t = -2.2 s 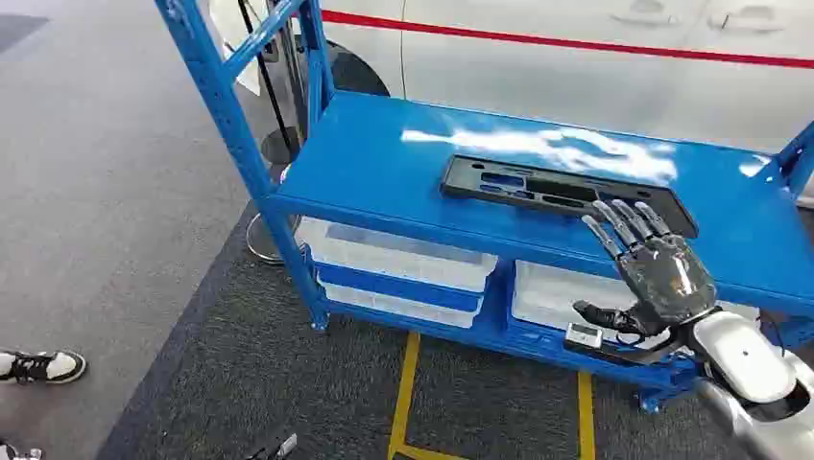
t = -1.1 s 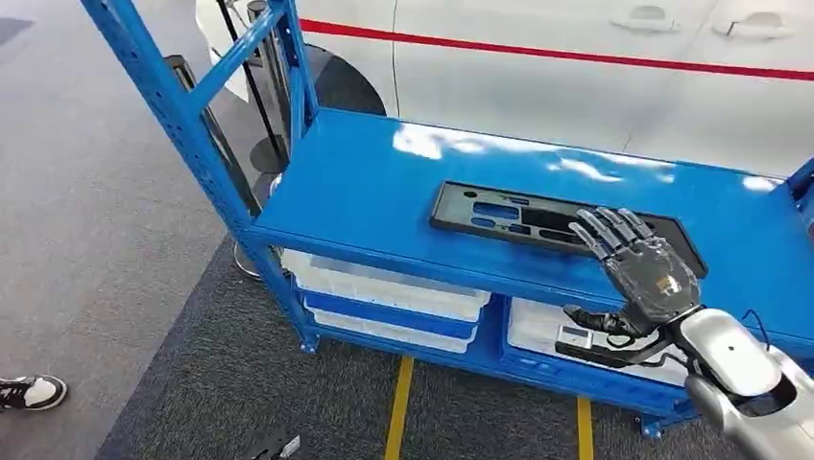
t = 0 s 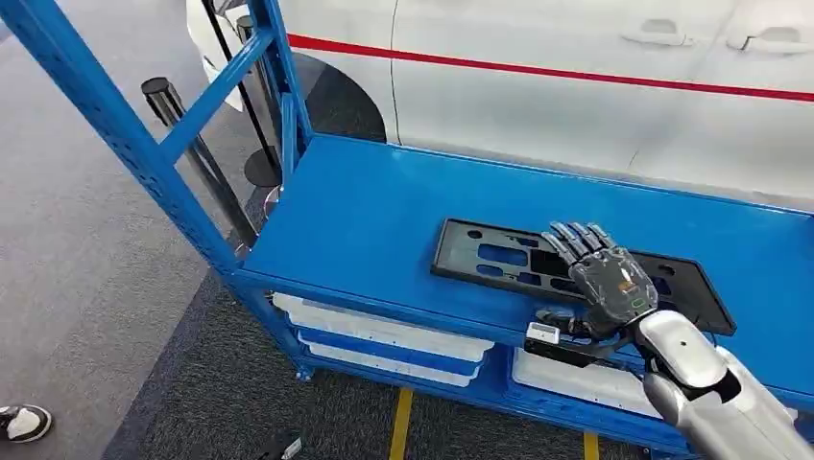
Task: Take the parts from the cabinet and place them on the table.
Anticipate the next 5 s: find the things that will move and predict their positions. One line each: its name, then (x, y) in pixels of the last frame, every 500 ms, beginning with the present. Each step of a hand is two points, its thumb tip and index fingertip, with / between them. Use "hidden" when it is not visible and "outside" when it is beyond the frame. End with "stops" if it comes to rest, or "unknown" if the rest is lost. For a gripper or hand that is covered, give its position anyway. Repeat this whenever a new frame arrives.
black license plate holder: (581, 276) (576, 276) (579, 277) (584, 277) (589, 277) (603, 286) (622, 243) (653, 219) (665, 219) (672, 223) (678, 224)
right robot hand: (538, 314)/(543, 234) (542, 328)/(530, 250) (550, 314)/(533, 241) (559, 309)/(552, 254) (568, 305)/(576, 272) (579, 306)/(584, 274) (616, 291)/(622, 245) (654, 283)/(662, 235) (672, 286)/(677, 238) (685, 290)/(686, 242) (697, 292)/(696, 244)

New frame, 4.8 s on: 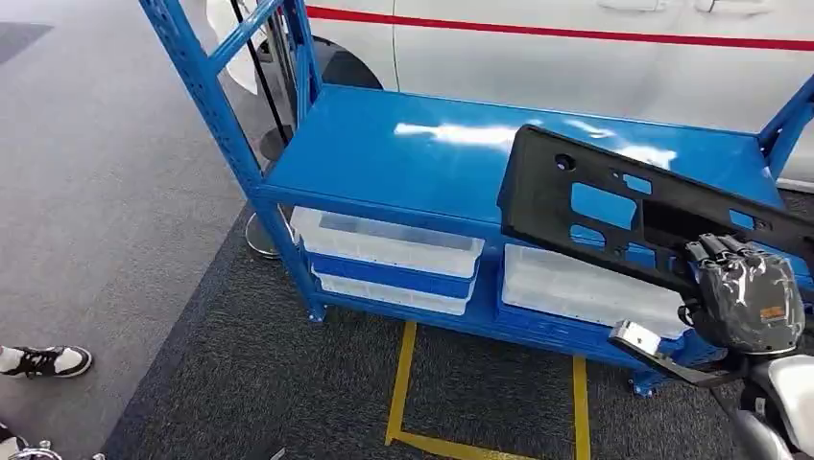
black license plate holder: (675, 225) (682, 223) (691, 221) (705, 219) (712, 214) (710, 211) (729, 238) (731, 264) (734, 260) (745, 248) (756, 235)
right robot hand: (693, 292)/(692, 245) (702, 291)/(701, 242) (712, 290)/(711, 240) (722, 290)/(725, 240) (730, 289)/(733, 238) (730, 287)/(734, 236) (752, 319)/(758, 268) (753, 346)/(757, 296) (753, 342)/(759, 289) (763, 333)/(772, 277) (776, 321)/(787, 265)

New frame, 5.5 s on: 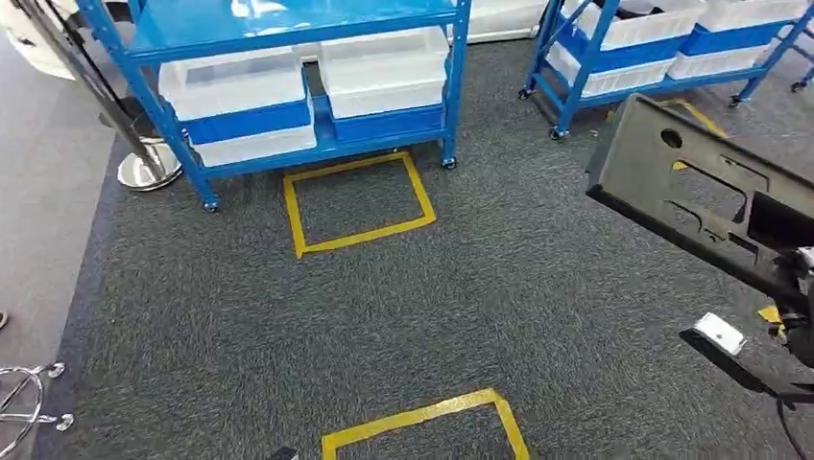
black license plate holder: (768, 221) (795, 197) (812, 174) (812, 192) (812, 228) (812, 240) (812, 249) (812, 264) (812, 284) (802, 306) (741, 323)
right robot hand: (789, 310)/(803, 253) (808, 295)/(812, 239) outside outside outside outside outside outside outside outside outside

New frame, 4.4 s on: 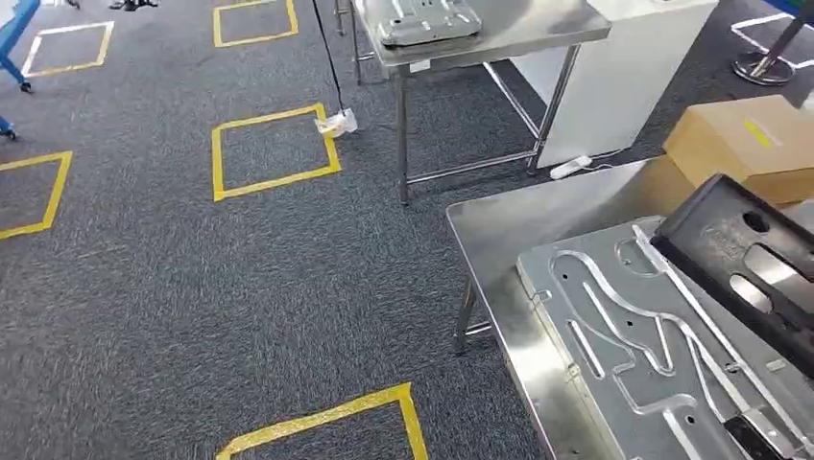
black license plate holder: (812, 302) (753, 320) (693, 337) (684, 335) (666, 334) (674, 335) (693, 343) (723, 383) (752, 423) (776, 455) hidden
right robot hand: outside outside (661, 365)/(670, 320) (655, 352)/(670, 297) (616, 320)/(635, 257) (666, 222)/(730, 118) (670, 226)/(734, 118) (662, 226)/(730, 115) (654, 226)/(727, 112) (634, 229)/(706, 112) (567, 245)/(620, 124)

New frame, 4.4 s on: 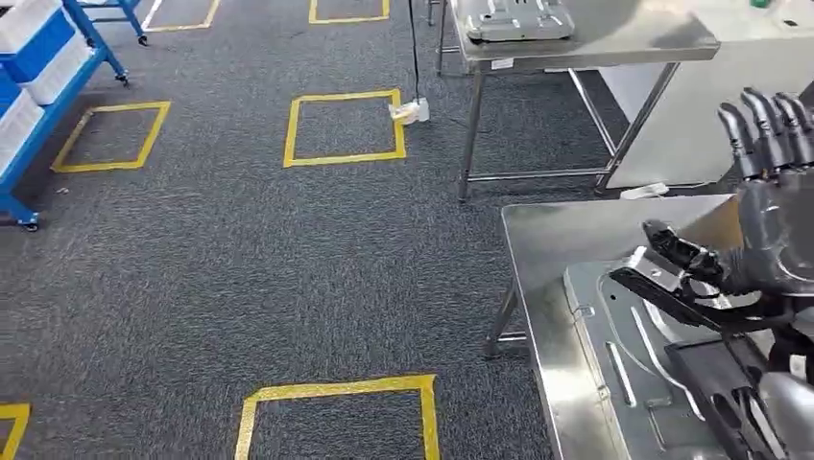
right robot hand: (647, 226)/(724, 109) (581, 242)/(637, 122) (514, 258)/(551, 134) (459, 272)/(480, 146) (455, 281)/(476, 167) (459, 295)/(482, 197) (474, 314)/(504, 238) (509, 377)/(533, 327) (541, 438)/(562, 405) outside outside

